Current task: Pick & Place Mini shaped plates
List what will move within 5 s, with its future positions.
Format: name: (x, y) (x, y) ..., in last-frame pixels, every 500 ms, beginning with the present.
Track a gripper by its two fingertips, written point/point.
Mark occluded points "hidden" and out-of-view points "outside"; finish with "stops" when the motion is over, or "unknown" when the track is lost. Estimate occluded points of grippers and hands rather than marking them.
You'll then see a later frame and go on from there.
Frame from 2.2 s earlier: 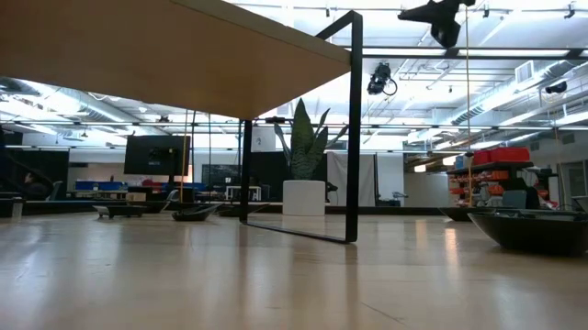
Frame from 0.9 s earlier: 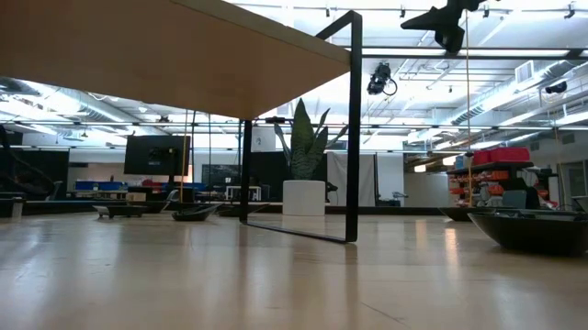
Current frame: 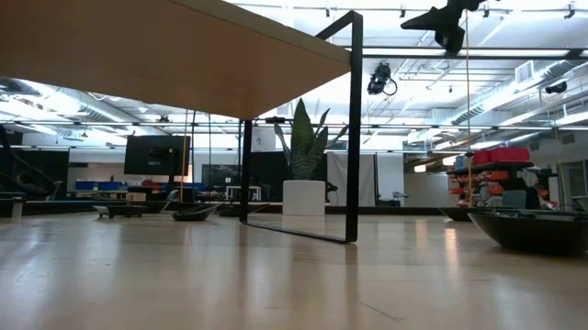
robot's left gripper: outside outside (163, 24)/(156, 20) (205, 62)/(204, 59) (182, 106)/(181, 103) (165, 148)/(163, 148) (169, 171)/(170, 177) (156, 189)/(157, 198) (157, 196)/(161, 205) (166, 197)/(174, 204) (162, 205)/(170, 214)

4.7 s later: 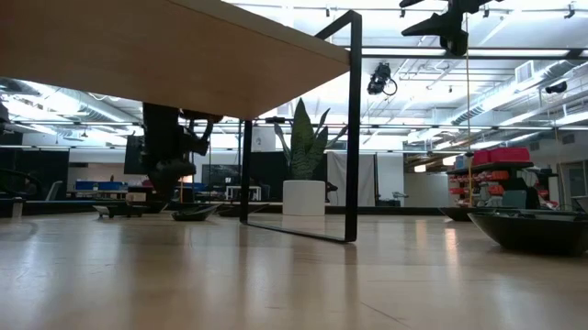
robot's left gripper: (163, 202)/(171, 210) (162, 208)/(172, 215) (169, 197)/(179, 205) (177, 199)/(190, 204) (229, 158)/(240, 159) (239, 188)/(247, 192) (238, 216)/(247, 220) (245, 218)/(249, 218) (248, 218)/(248, 218) (251, 197)/(253, 197) (248, 208)/(256, 209)

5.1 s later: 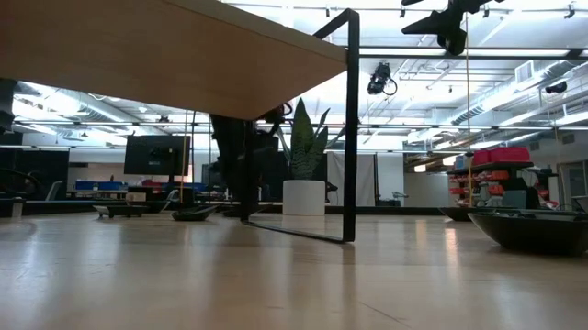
small dark shaped plate: (246, 211) (246, 211) (245, 210) (237, 177) hidden hidden hidden hidden hidden hidden hidden
robot's left gripper: (249, 212)/(258, 213) (249, 220)/(257, 221) (254, 219)/(254, 219) (244, 188)/(244, 188) (237, 108)/(237, 108) (216, 13)/(216, 13) outside outside outside outside outside

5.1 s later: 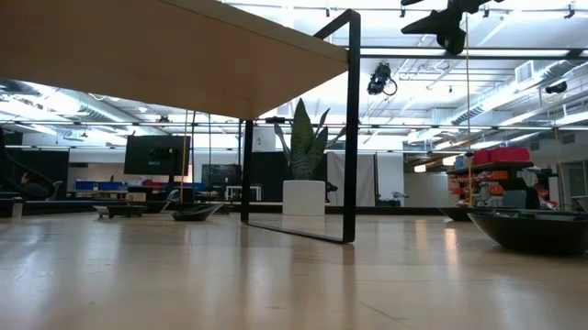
robot's left gripper: outside outside outside (221, 25)/(218, 16) (196, 79)/(201, 71) (178, 99)/(187, 96) (168, 110)/(177, 105) (134, 151)/(148, 146) (122, 191)/(137, 188) (120, 200)/(141, 197) (120, 200)/(142, 198)

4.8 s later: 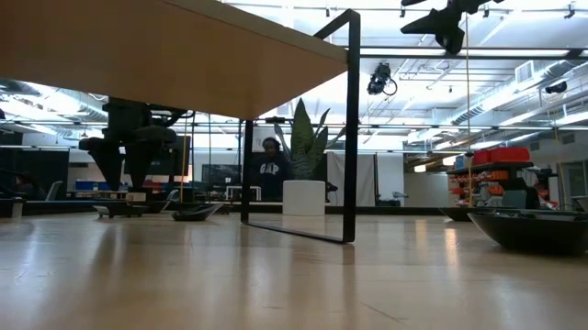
small dark footed plate: (120, 211) (120, 211) (120, 211) (120, 211) (120, 211) (120, 211) (120, 211) (122, 211) (124, 211) (130, 205) (145, 189)
robot's left gripper: (119, 200)/(142, 197) (113, 207)/(140, 205) (116, 207)/(138, 206) (117, 208)/(142, 206) (120, 208)/(141, 207) (107, 217)/(123, 218) (110, 221)/(126, 222) (114, 221)/(122, 221) (116, 221)/(119, 221) (118, 221)/(118, 221) (135, 197)/(135, 197)

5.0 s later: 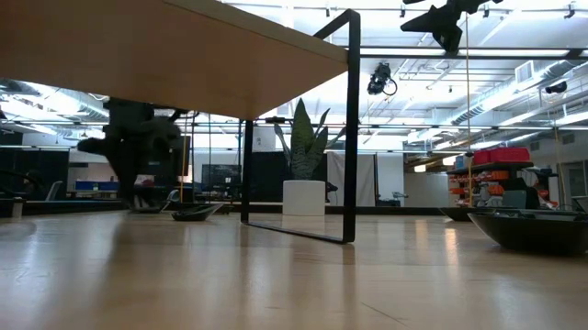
small dark footed plate: (142, 192) (177, 146) hidden hidden hidden hidden hidden hidden hidden hidden hidden
robot's left gripper: (133, 199)/(133, 199) (174, 148)/(174, 148) (219, 70)/(219, 70) (227, 8)/(227, 8) (236, 13)/(236, 13) (234, 44)/(234, 44) (237, 55)/(237, 55) (236, 60)/(238, 50) (229, 65)/(235, 40) (234, 46)/(240, 18) (234, 20)/(238, 0)
robot's right gripper: (403, 4)/(401, 29) (403, 4)/(401, 29) (403, 4)/(401, 29) (403, 4)/(401, 29) (403, 4)/(402, 29) (403, 4)/(402, 29) (404, 5)/(402, 30) (404, 5)/(402, 30) (404, 5)/(402, 30) (406, 9)/(405, 34) (436, 14)/(431, 44)

